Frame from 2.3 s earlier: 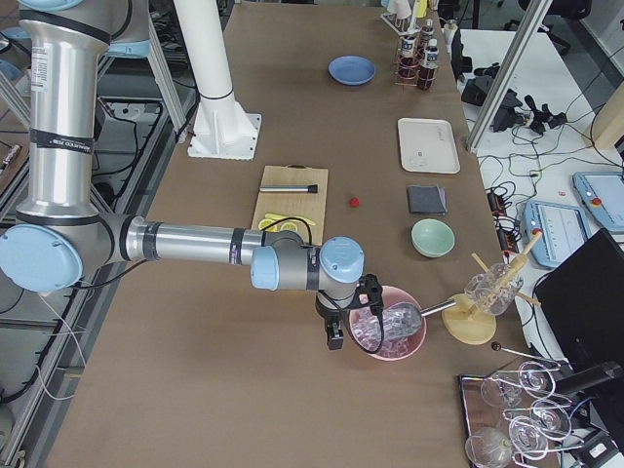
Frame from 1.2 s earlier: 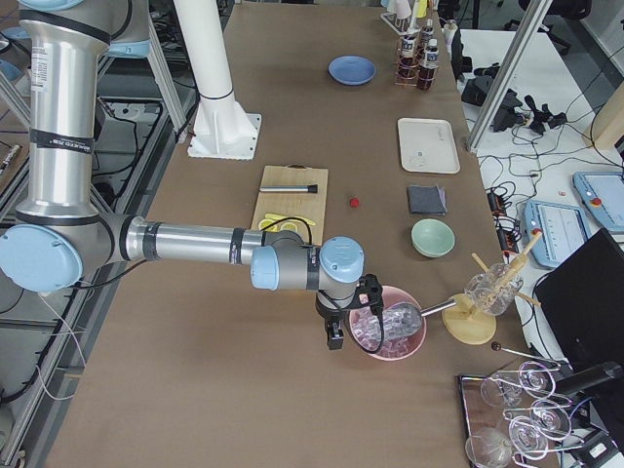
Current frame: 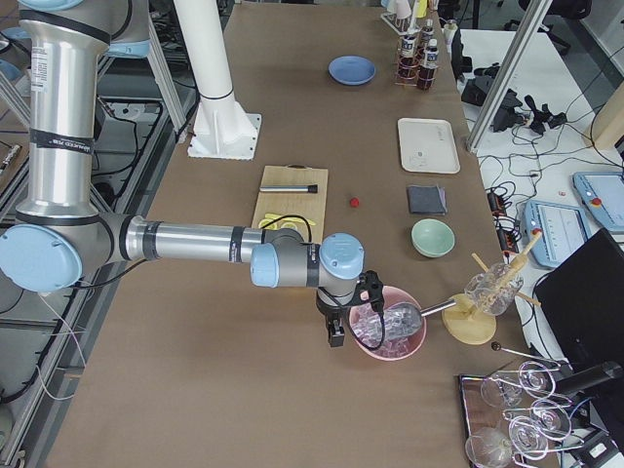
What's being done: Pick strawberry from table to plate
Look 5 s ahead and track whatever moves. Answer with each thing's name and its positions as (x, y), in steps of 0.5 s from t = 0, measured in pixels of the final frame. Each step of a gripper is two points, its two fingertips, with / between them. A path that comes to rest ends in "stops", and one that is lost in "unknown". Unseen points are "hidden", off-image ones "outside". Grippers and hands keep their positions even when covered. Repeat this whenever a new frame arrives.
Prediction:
blue plate: (352, 69) (352, 69) (352, 69) (352, 69) (352, 69) (352, 69) (354, 71) (355, 72) (358, 74) (363, 76) (356, 93)
robot's left gripper: outside outside outside (361, 7)/(358, 11) (362, 26)/(359, 33) (361, 43)/(359, 49) (360, 55)/(358, 60) (357, 62)/(356, 63) (359, 62)/(359, 62) (362, 65)/(362, 65) (359, 78)/(359, 78)
robot's right gripper: (327, 306)/(333, 339) (340, 289)/(351, 321) (355, 259)/(367, 289) (359, 233)/(367, 261) (365, 208)/(370, 232) (362, 188)/(364, 208) (358, 182)/(360, 201) (355, 184)/(356, 199) (353, 193)/(353, 198) (360, 196)/(362, 210) (365, 191)/(367, 210)

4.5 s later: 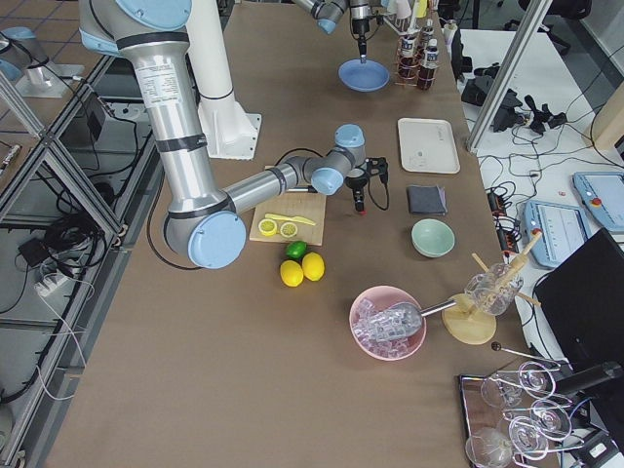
blue plate: (364, 75) (356, 92) (349, 109) (345, 122) (346, 127) stops
robot's left gripper: (362, 64)/(362, 64) (360, 77)/(360, 77) (348, 92)/(348, 92) (341, 111)/(341, 111) (345, 110)/(346, 111) (357, 89)/(359, 95) (360, 85)/(362, 90) (360, 82)/(362, 87) (364, 73)/(365, 79) (370, 41)/(369, 46) (366, 13)/(362, 19)
robot's right gripper: (359, 196)/(361, 209) (365, 190)/(367, 209) (365, 200)/(367, 218) (365, 204)/(367, 223) (365, 207)/(367, 225) (366, 204)/(367, 221) (364, 200)/(365, 217) (361, 203)/(362, 218) (361, 202)/(361, 210) (364, 179)/(364, 187) (362, 143)/(362, 150)

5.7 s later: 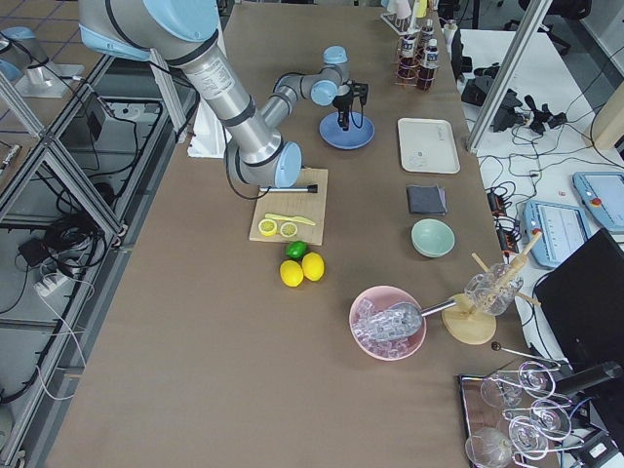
robot's right gripper: (347, 125)/(346, 131) (345, 127)/(344, 133) (345, 127)/(344, 132) (349, 124)/(347, 134) (364, 116)/(363, 132) (391, 137)/(393, 155) (397, 176)/(406, 196) (371, 245)/(383, 272) (340, 285)/(347, 317) (336, 292)/(343, 324) (336, 292)/(342, 324)

